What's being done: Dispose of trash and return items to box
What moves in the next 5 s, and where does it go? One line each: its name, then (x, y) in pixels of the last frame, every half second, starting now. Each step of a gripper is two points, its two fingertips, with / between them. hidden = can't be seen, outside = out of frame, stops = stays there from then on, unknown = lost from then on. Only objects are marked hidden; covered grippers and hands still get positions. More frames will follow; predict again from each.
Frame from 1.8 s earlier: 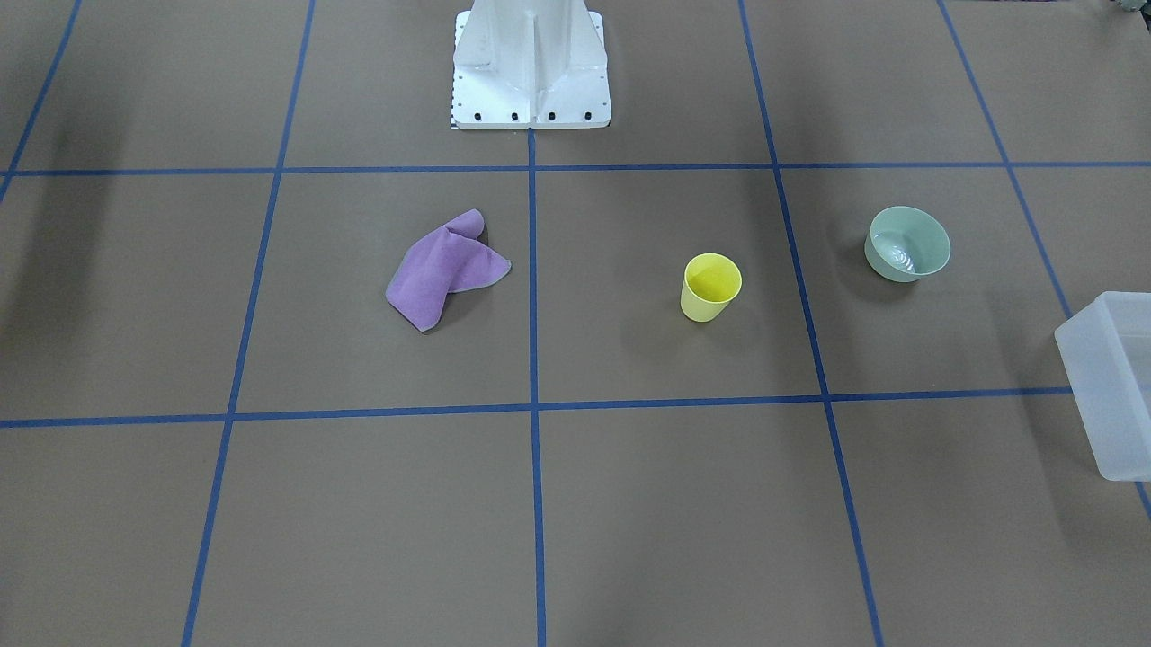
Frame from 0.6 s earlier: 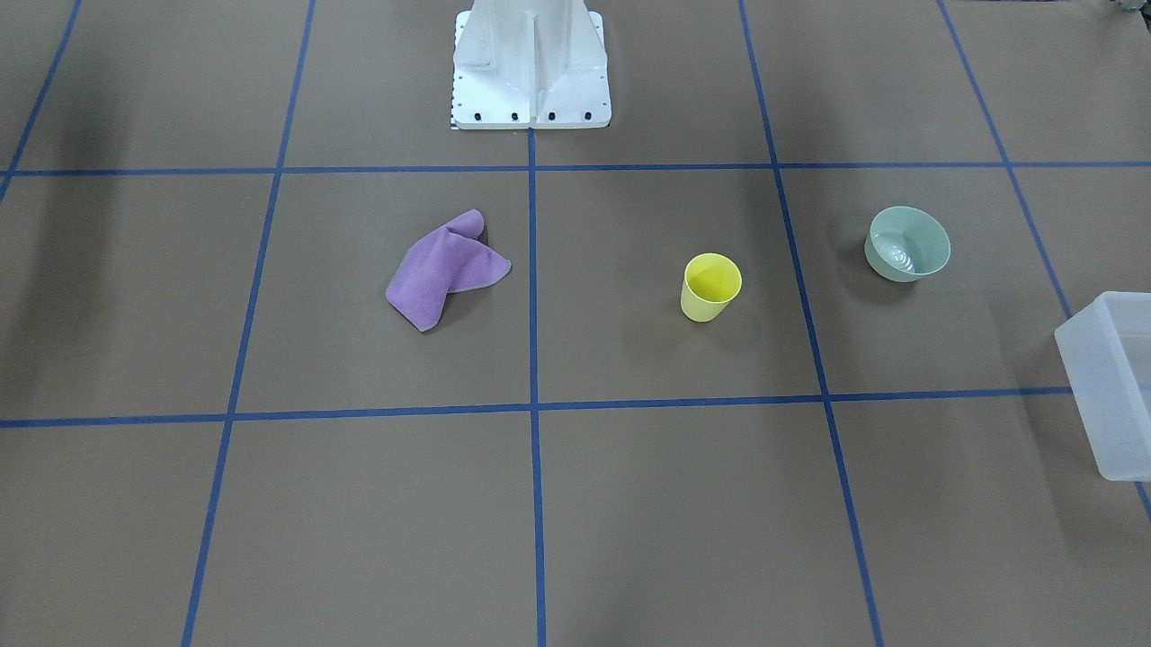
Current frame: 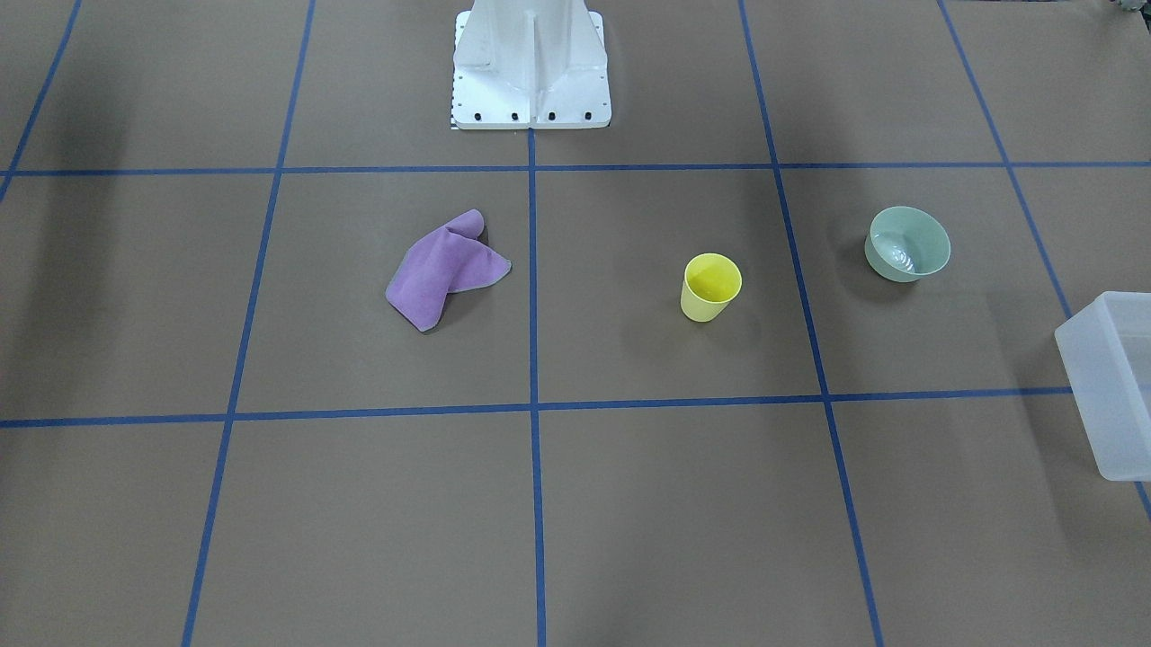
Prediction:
pale green bowl: (906, 244) (906, 244) (906, 246) (903, 249) (901, 253) (956, 248) (989, 244) hidden hidden (1147, 372) (1147, 372)
robot's left gripper: outside (1102, 220)/(1039, 209) (1017, 246)/(959, 239) (973, 258)/(929, 250) (938, 263)/(935, 262) (967, 252)/(966, 251) (1094, 263)/(1092, 262) outside outside outside outside
robot's right gripper: outside outside (4, 229)/outside (7, 230)/outside stops

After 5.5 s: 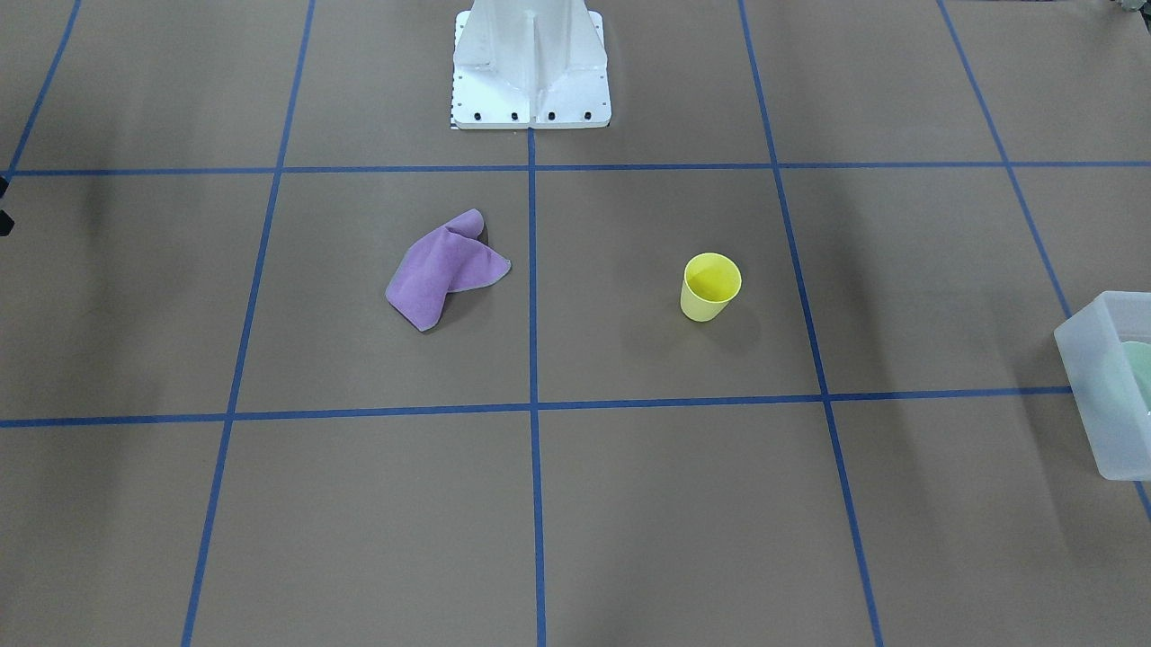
robot's left gripper: outside (1148, 321)/(1072, 318) (890, 274)/(824, 275) (794, 264)/(732, 264) (778, 276)/(719, 276) (738, 291)/(717, 291) (740, 286)/(739, 286) (909, 300)/(907, 300) outside outside outside

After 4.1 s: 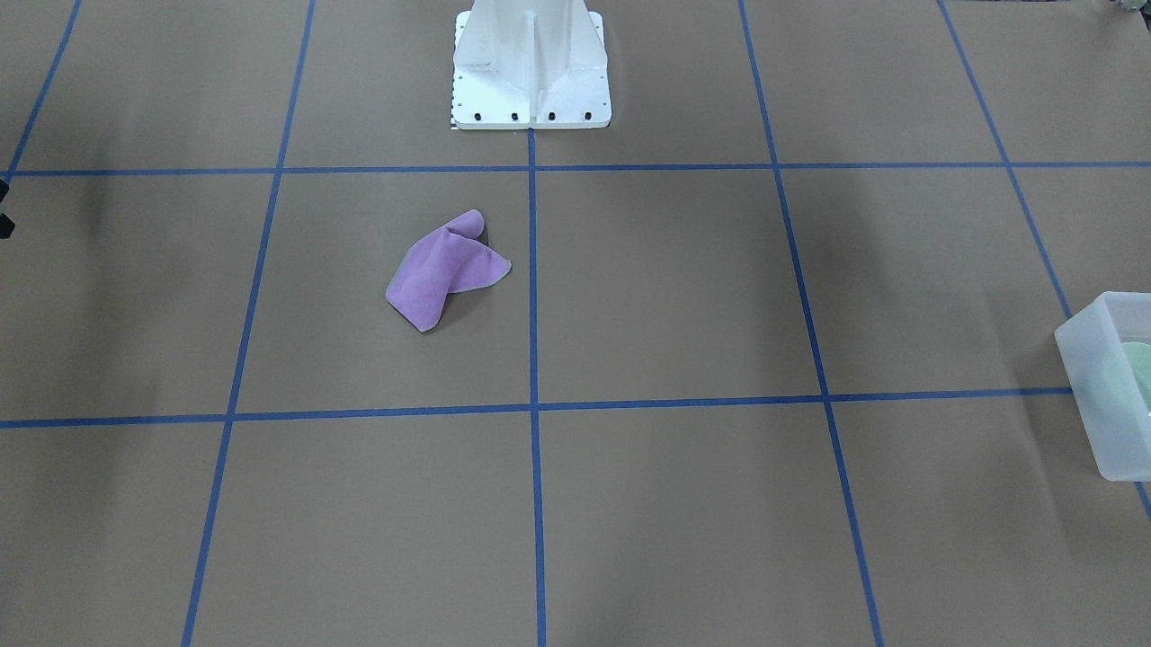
robot's left gripper: outside outside outside outside outside outside outside outside/(1141, 265) outside/(1141, 223) outside outside
robot's right gripper: (15, 235)/outside (18, 235)/outside (19, 235)/outside (20, 235)/outside (20, 235)/outside (20, 235)/outside (42, 239)/outside (177, 242)/(105, 251) (352, 210)/(280, 210) (464, 229)/(397, 223) (475, 237)/(416, 231)

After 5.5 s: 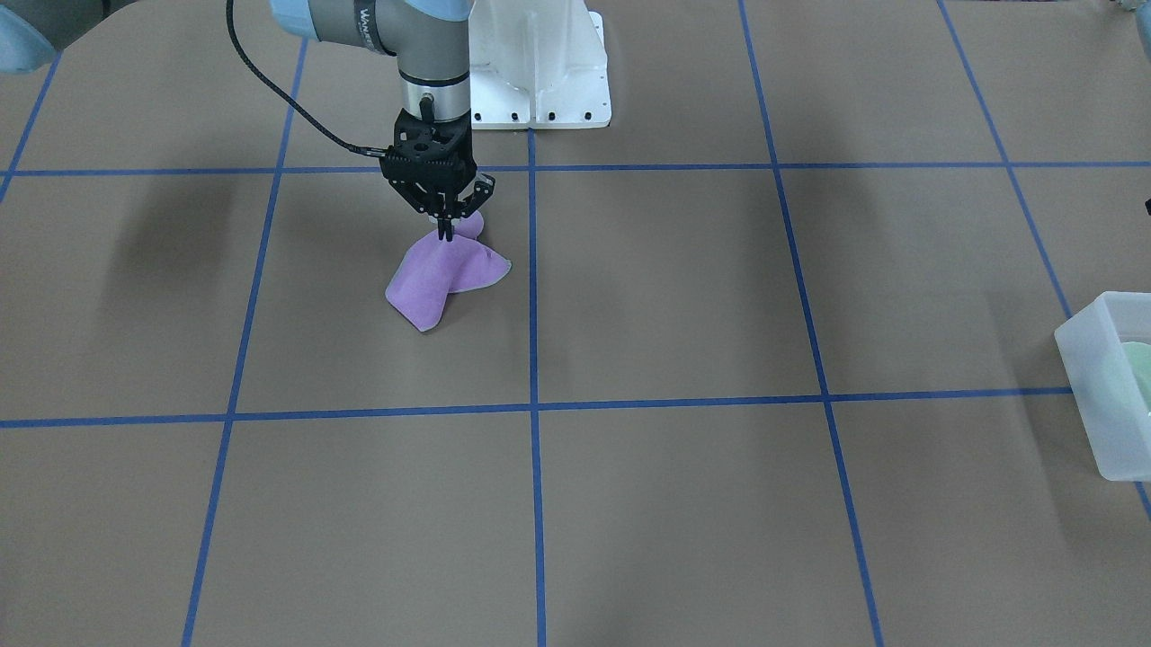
purple cloth: (444, 270) (324, 293) (204, 317) hidden hidden hidden hidden hidden hidden hidden hidden
robot's left gripper: outside outside/(1149, 210) outside/(1144, 197) outside/(1133, 190) outside/(1134, 189) outside/(1135, 189) outside/(1135, 189) outside/(1134, 182) outside outside outside
robot's right gripper: (452, 239)/(444, 238) (414, 251)/(412, 251) (245, 291)/(242, 291) outside outside outside outside outside outside outside outside

